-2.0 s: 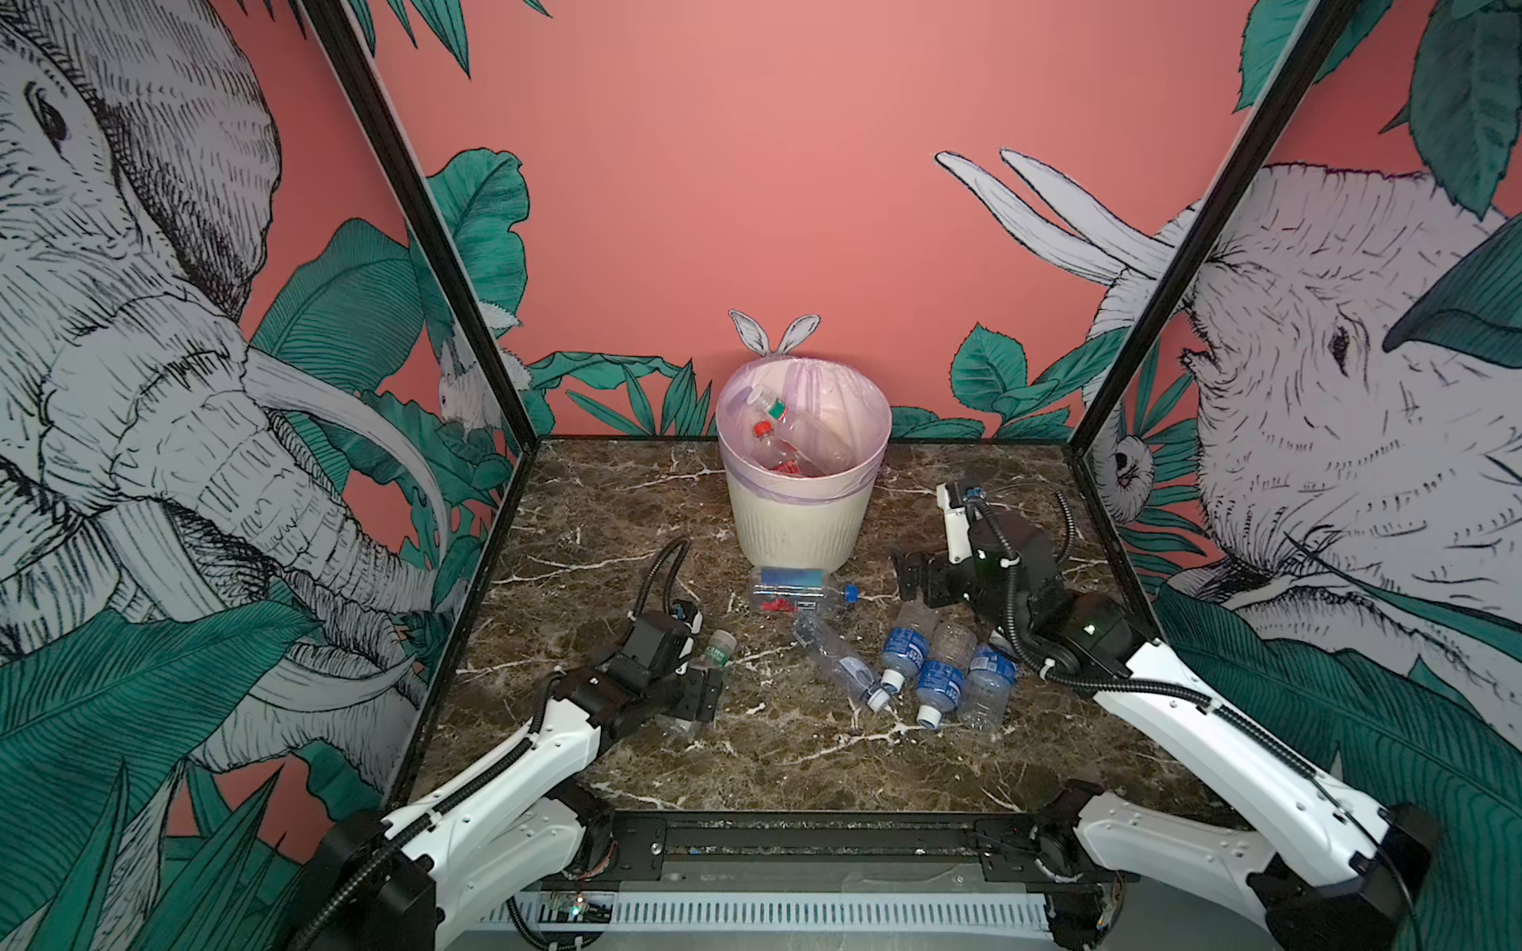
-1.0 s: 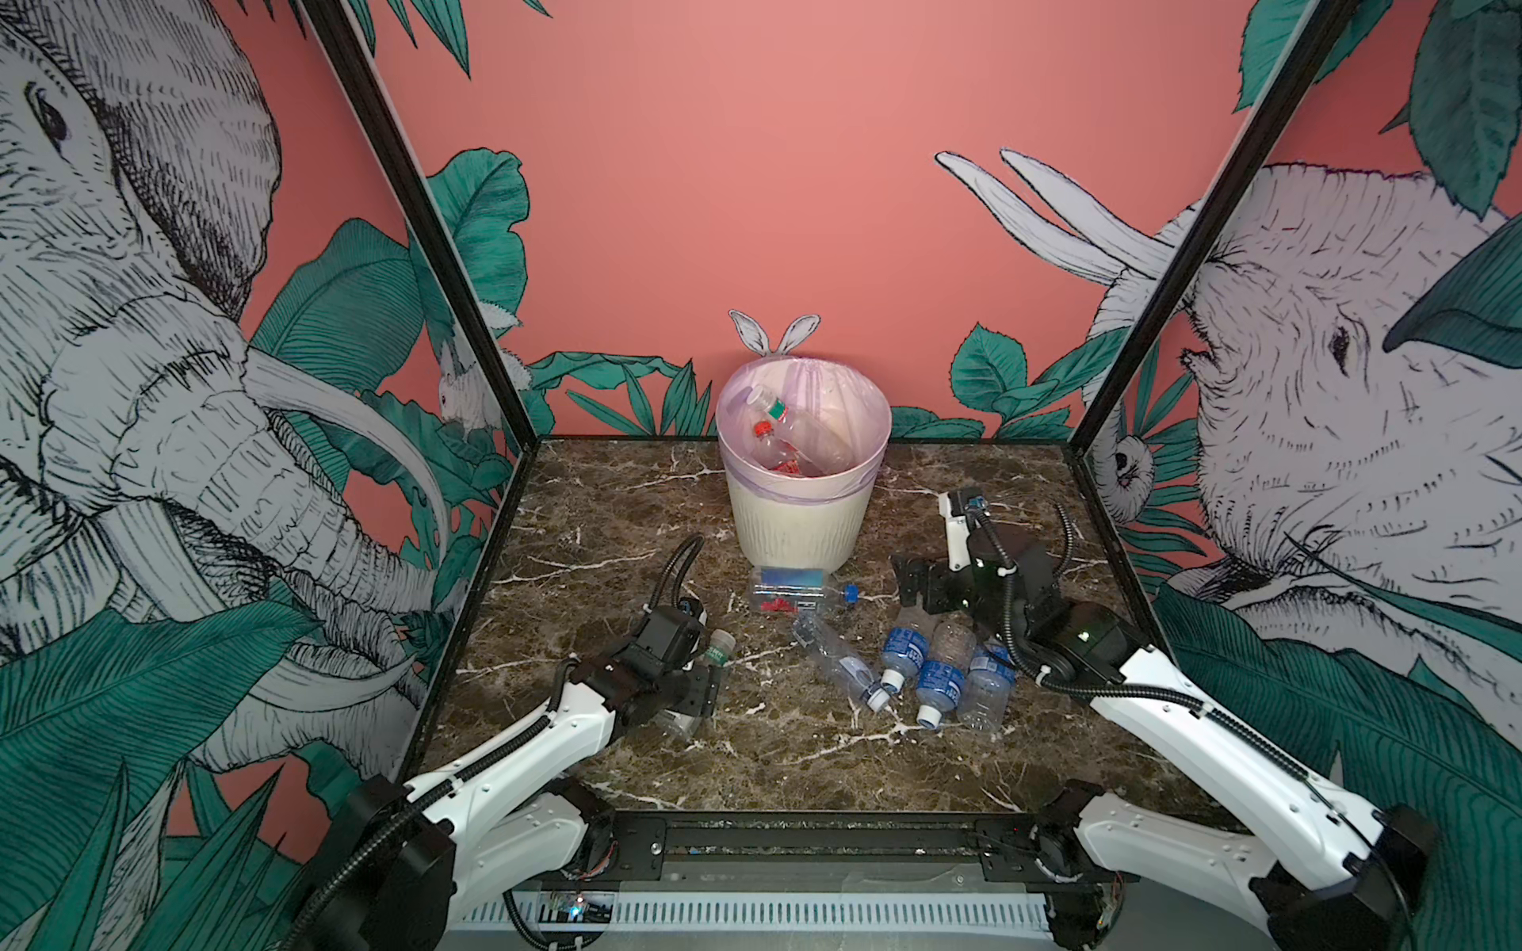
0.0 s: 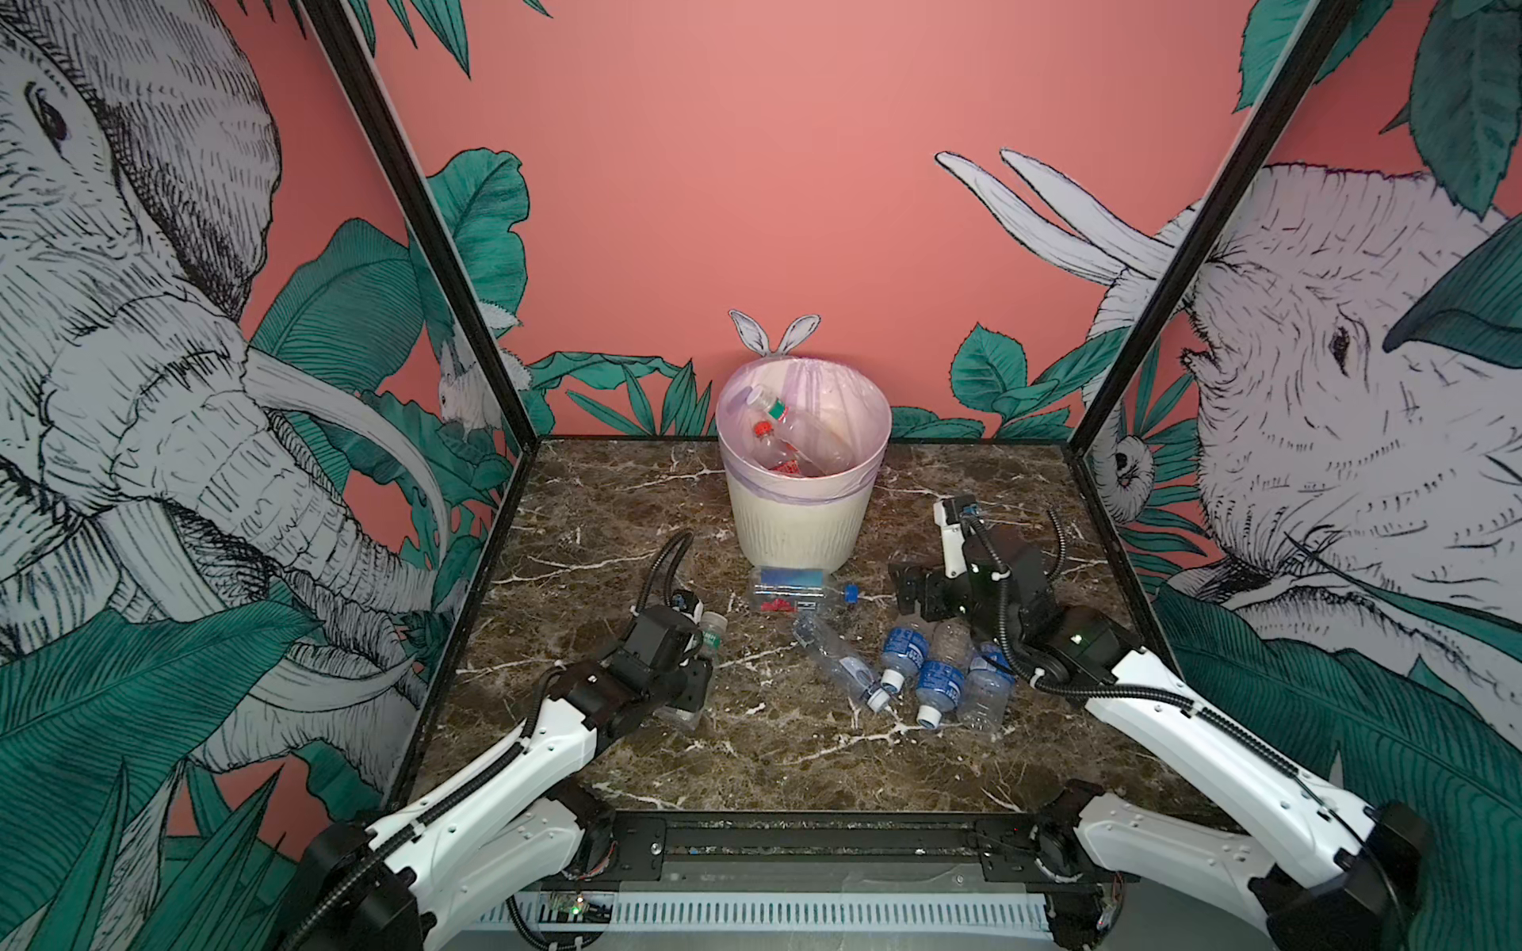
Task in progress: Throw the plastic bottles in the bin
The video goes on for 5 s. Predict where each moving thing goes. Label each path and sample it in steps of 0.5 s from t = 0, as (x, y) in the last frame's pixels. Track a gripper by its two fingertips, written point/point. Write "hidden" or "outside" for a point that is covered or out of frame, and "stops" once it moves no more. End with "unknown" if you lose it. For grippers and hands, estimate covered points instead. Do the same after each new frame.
clear bottle with green label: (692, 673) (690, 656) (681, 628) (675, 594) (768, 401) (801, 459) stops
robot's left gripper: (685, 665)/(713, 671) (683, 646)/(711, 654) (672, 624)/(701, 634) (667, 582)/(698, 593) (734, 352)/(800, 376) (729, 380)/(792, 399) (691, 443)/(755, 463) (676, 528)/(736, 543) (677, 583)/(733, 597) (681, 596)/(735, 613) (680, 601)/(734, 617)
robot's right gripper: (890, 566)/(950, 556) (891, 576)/(949, 566) (891, 578)/(948, 568) (890, 578)/(948, 568) (890, 578)/(947, 568) (886, 582)/(942, 571) (849, 623)/(899, 602) (828, 648)/(874, 620) (819, 660)/(863, 631) (813, 662)/(856, 634) (808, 667)/(849, 640)

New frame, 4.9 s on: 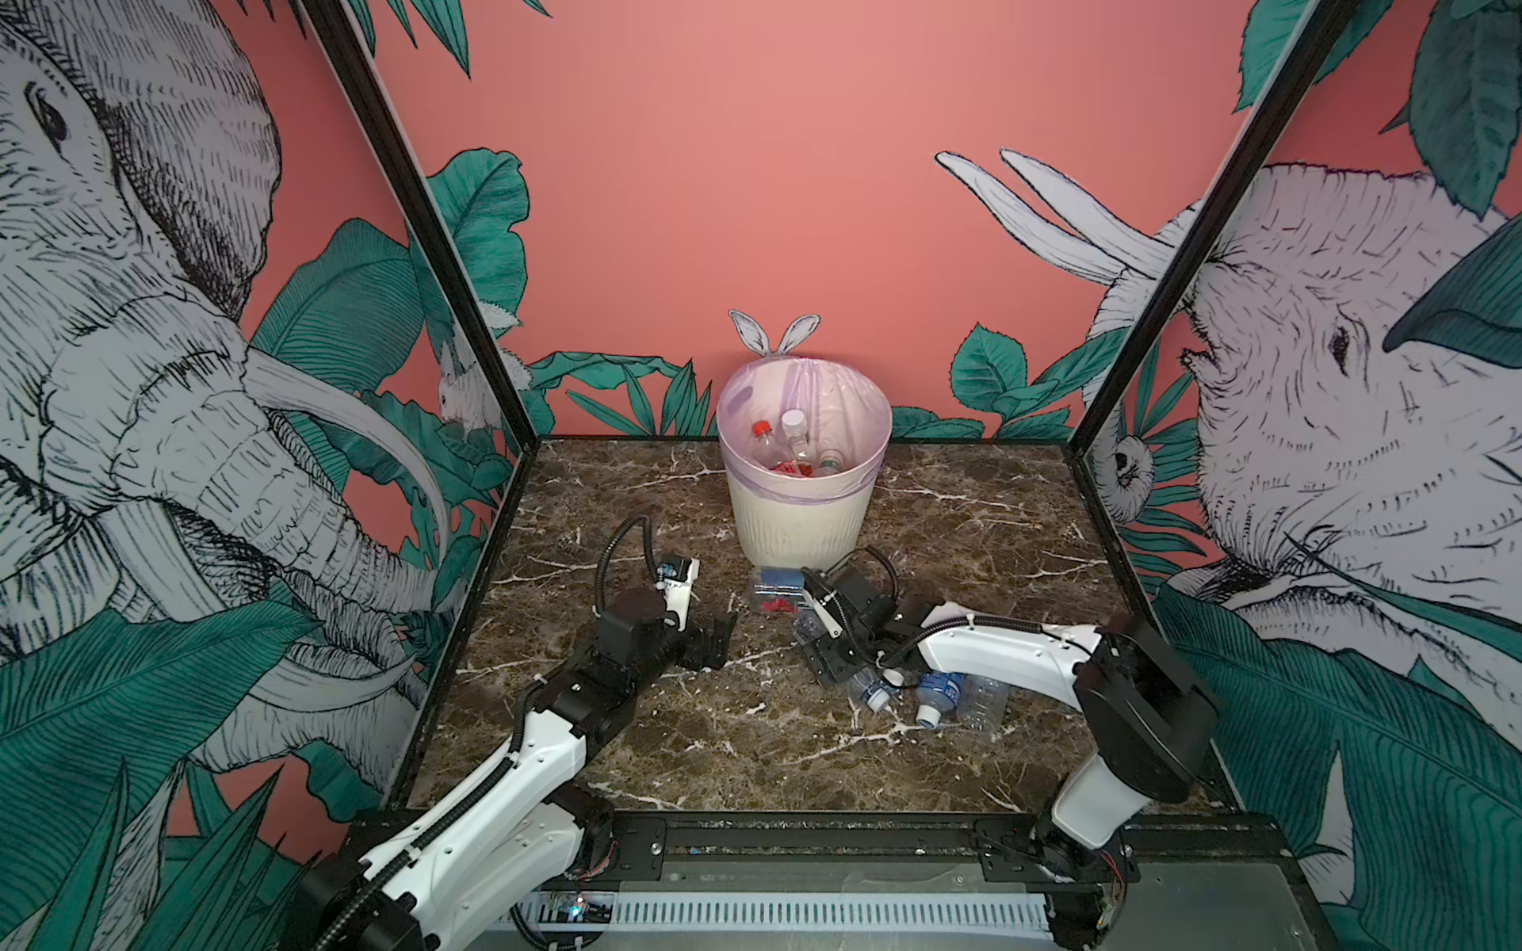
clear bottle with white cap: (835, 656) (835, 656) (837, 652) (839, 647) (854, 640) (880, 631) (903, 603) (852, 428) (796, 459) stops
robot's left gripper: (680, 600)/(734, 616) (680, 607)/(733, 622) (682, 611)/(735, 626) (685, 616)/(737, 631) (686, 616)/(738, 631) (687, 615)/(739, 631) (688, 615)/(740, 630) (689, 615)/(741, 632) (688, 616)/(740, 632) (704, 597)/(755, 614) (731, 570)/(779, 588)
robot's right gripper: (808, 665)/(850, 638) (809, 667)/(846, 643) (815, 662)/(842, 644) (821, 652)/(847, 634) (835, 649)/(862, 629) (862, 635)/(890, 616) (882, 614)/(913, 597) (820, 403)/(868, 388) (803, 396)/(868, 379) (882, 473)/(950, 457) (933, 560)/(1000, 550)

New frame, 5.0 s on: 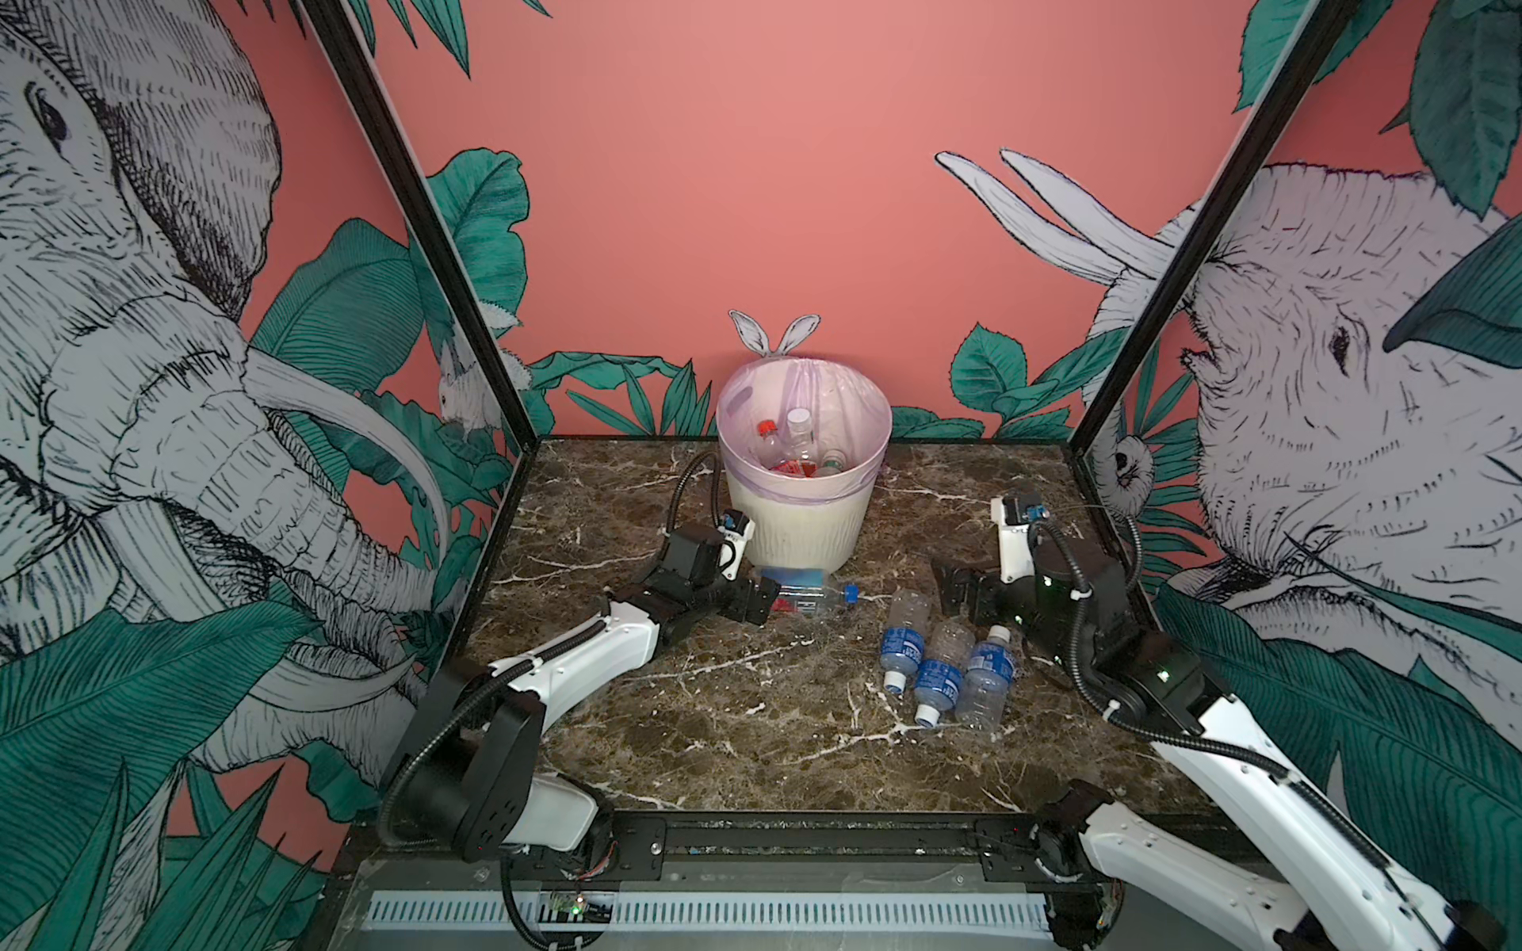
robot's left gripper: (731, 570)/(779, 588) (750, 565)/(795, 583) (755, 586)/(799, 606) (776, 616)/(818, 644) (786, 619)/(830, 653) (791, 598)/(834, 629) (803, 598)/(843, 626) (806, 603)/(839, 624) (809, 611)/(835, 628) (795, 621)/(822, 640) (755, 622)/(784, 640)
robot's right gripper: (933, 560)/(1000, 550) (951, 578)/(1019, 570) (954, 586)/(1023, 578) (956, 586)/(1024, 580) (960, 591)/(1028, 585) (958, 599)/(1026, 593) (962, 601)/(1029, 596) (966, 601)/(1026, 596) (964, 605)/(1023, 601) (951, 610)/(1008, 605) (937, 608)/(992, 604)

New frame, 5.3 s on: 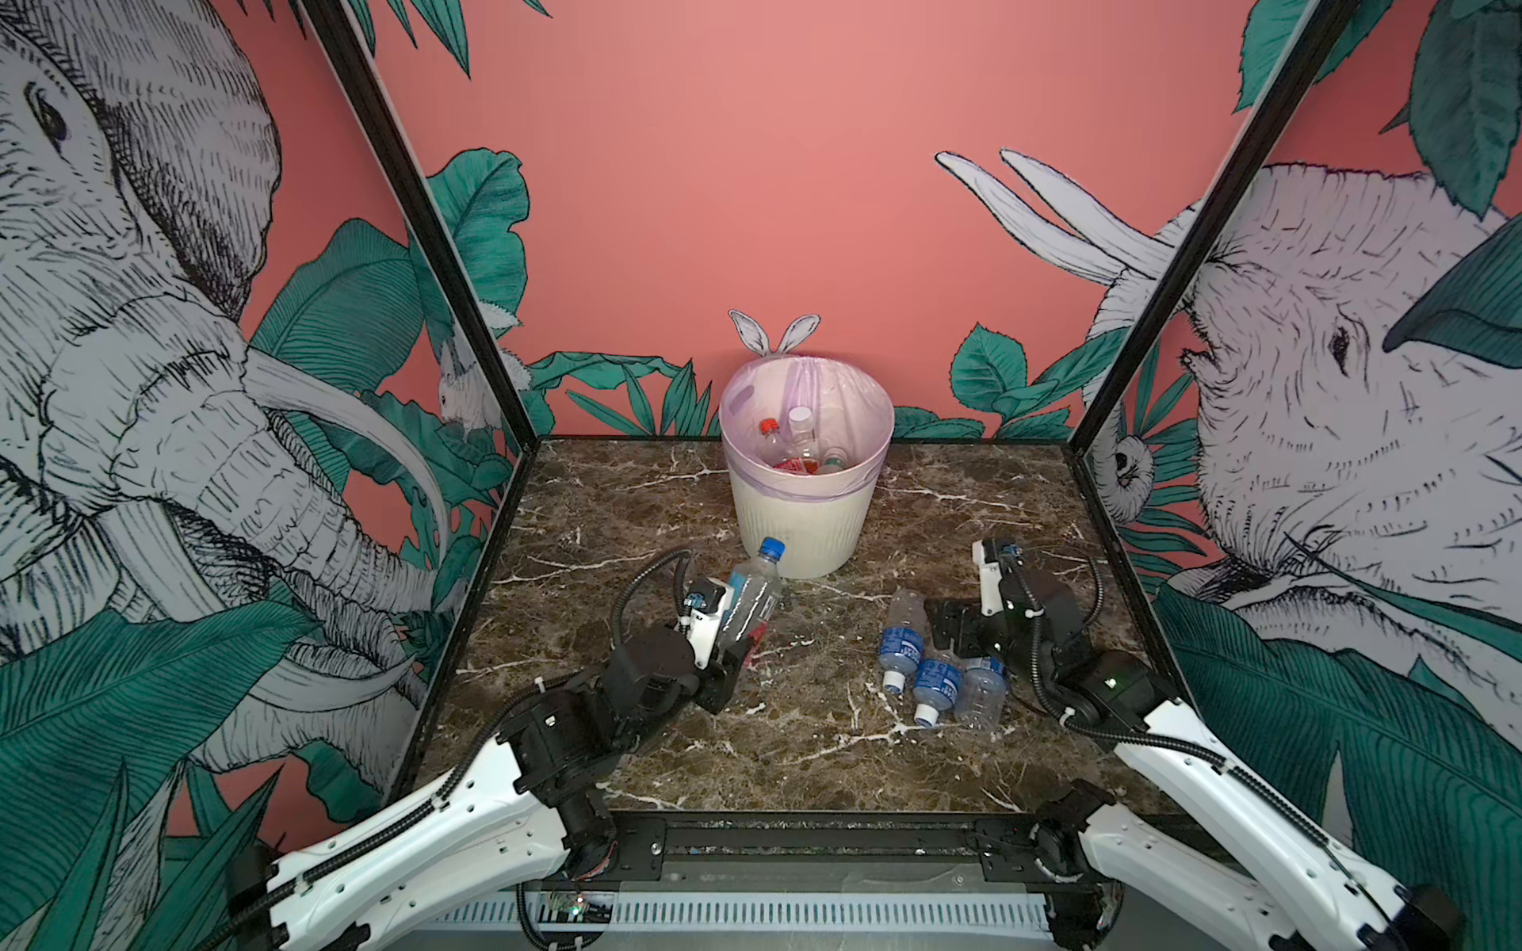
square bottle with blue cap: (742, 604) (712, 589) (747, 501) (801, 441) (796, 454) stops
robot's left gripper: (721, 625)/(752, 642) (679, 631)/(711, 646) (730, 480)/(772, 500) (735, 413)/(796, 433) (709, 410)/(775, 433) (706, 487)/(766, 516) (741, 556)/(793, 594) (762, 582)/(811, 620) (767, 590)/(816, 627) stops
robot's right gripper: (927, 602)/(980, 600) (919, 598)/(971, 596) (918, 597)/(968, 596) (927, 604)/(980, 604) (923, 617)/(978, 619) (938, 634)/(997, 642) (952, 655)/(1012, 667) (966, 665)/(1021, 682) (970, 681)/(1017, 699) stops

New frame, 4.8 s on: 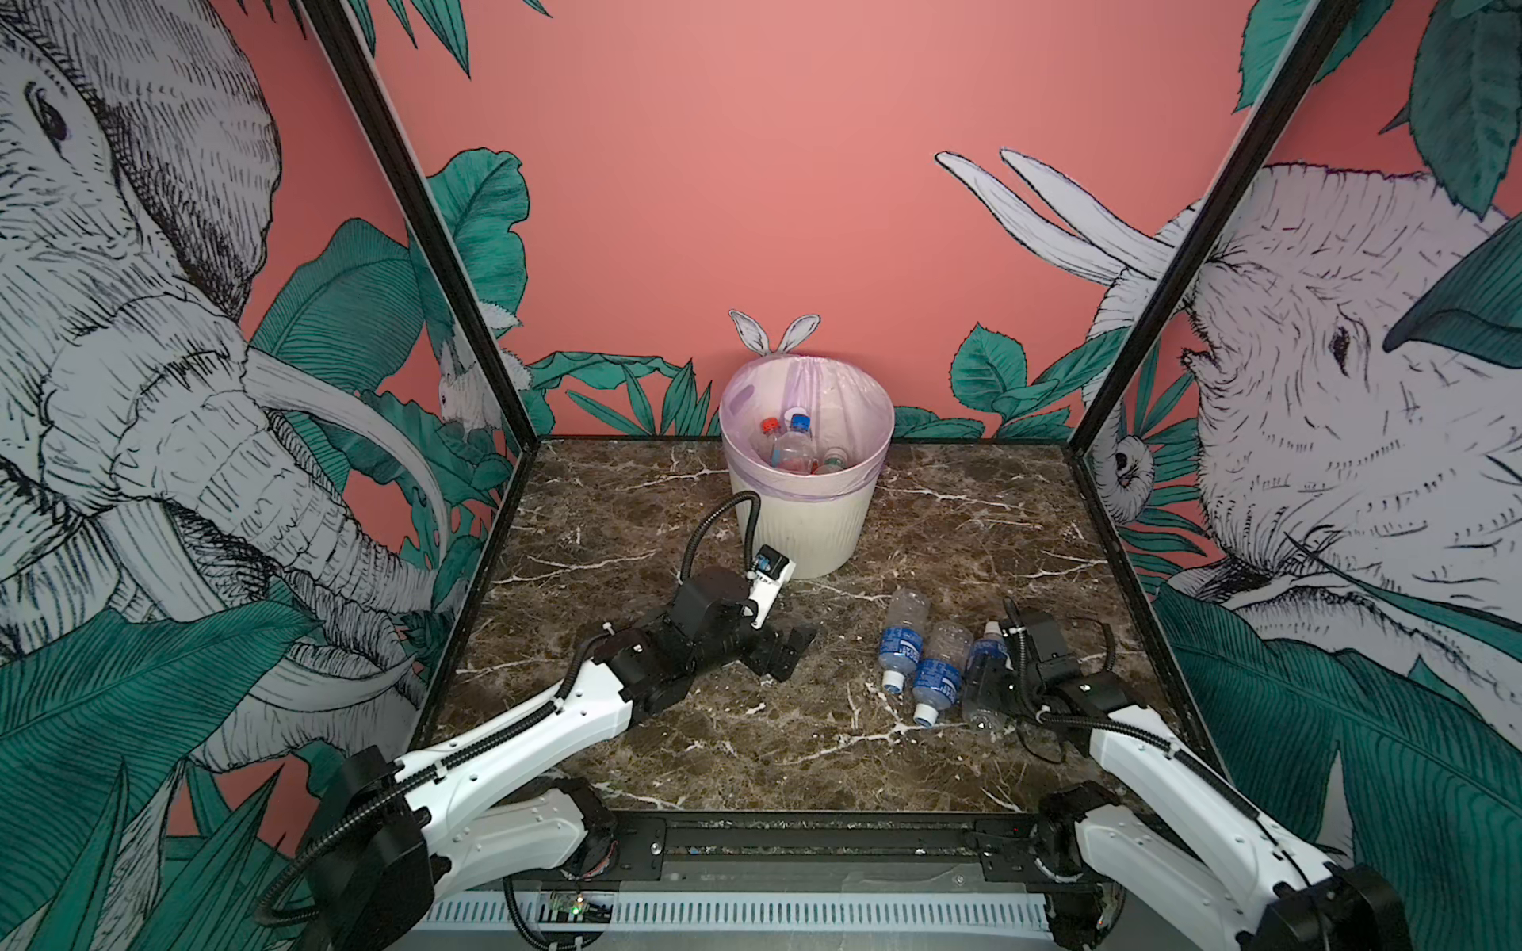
blue-label bottle with white cap: (985, 678) (982, 675) (984, 673) (991, 663) (1001, 646) (993, 621) (945, 565) (852, 457) (831, 435) stops
robot's left gripper: (766, 598)/(814, 635) (766, 599)/(814, 635) (766, 600)/(814, 635) (766, 599)/(814, 635) (762, 604)/(810, 639) (752, 618)/(800, 651) (748, 625)/(796, 657) (739, 625)/(788, 657) (738, 627)/(787, 658) (754, 626)/(802, 656) (799, 618)/(847, 652)
robot's right gripper: (969, 677)/(1014, 694) (966, 675)/(1008, 691) (969, 675)/(1004, 688) (977, 666)/(1010, 678) (981, 648)/(1012, 656) (969, 629)/(999, 631) (953, 599)/(983, 596) (855, 378)/(902, 376) (851, 395)/(911, 393) (906, 467)/(969, 462) (942, 555)/(1004, 555)

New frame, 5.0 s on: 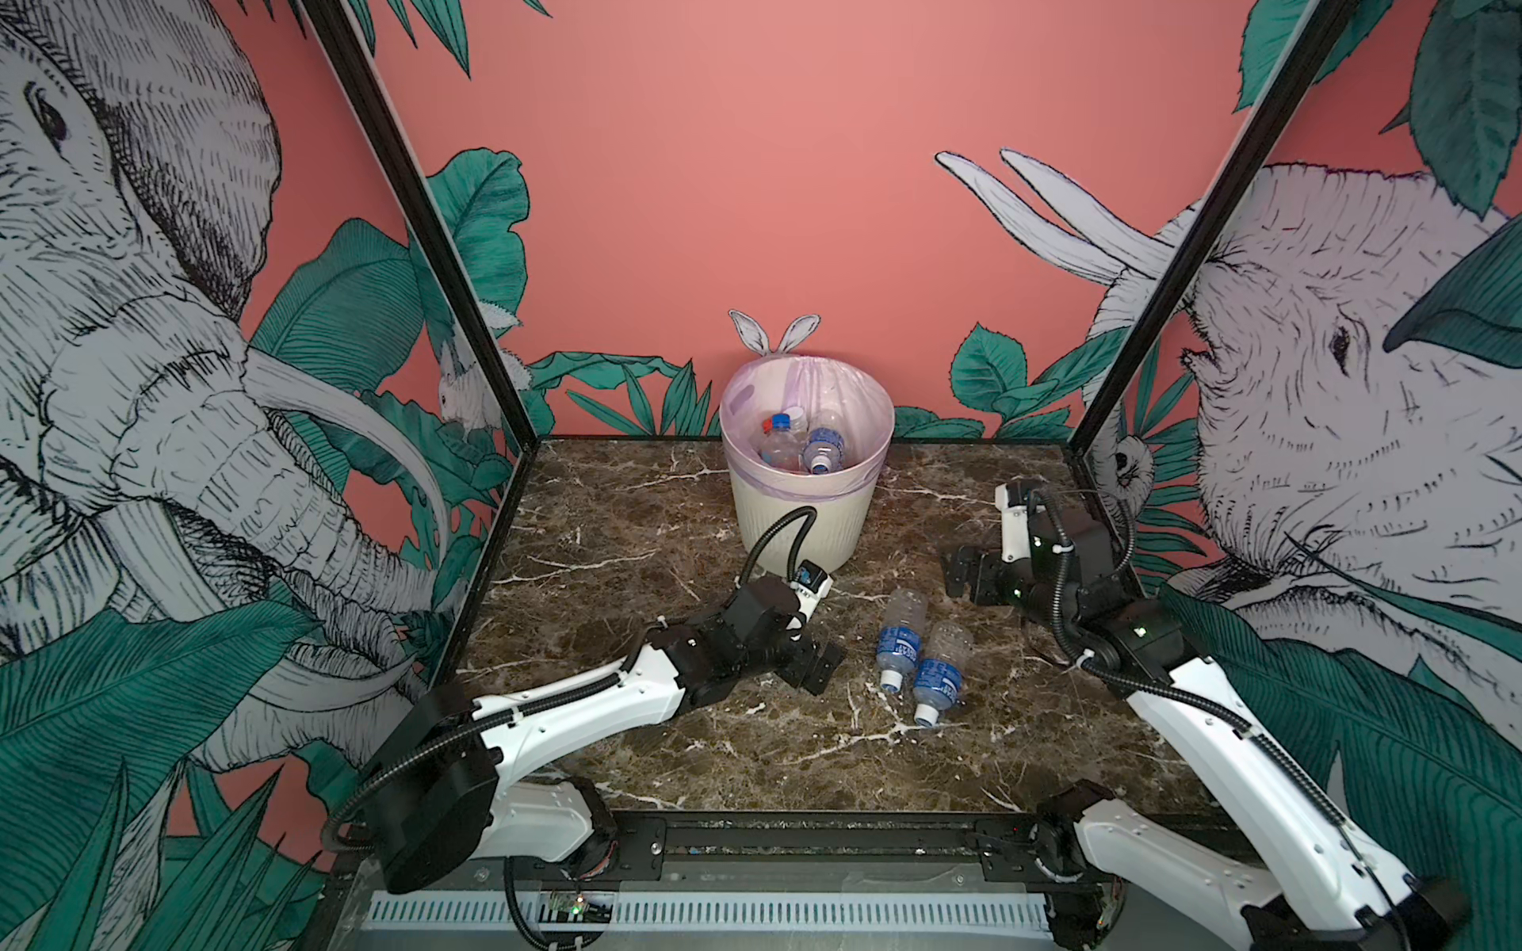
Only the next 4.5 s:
blue-label bottle with white cap: (899, 642) (899, 642) (899, 642) (900, 642) (901, 642) (901, 642) (901, 640) (896, 636) (886, 633) (867, 636)
robot's left gripper: (796, 619)/(844, 652) (836, 616)/(885, 648) (855, 617)/(905, 646) (878, 605)/(927, 630) (879, 609)/(928, 633) (878, 612)/(925, 635) (878, 617)/(922, 638) (873, 619)/(913, 639) (869, 624)/(899, 641) (854, 620)/(884, 641)
robot's right gripper: (940, 551)/(1003, 551) (967, 590)/(1031, 595) (978, 586)/(1043, 594) stops

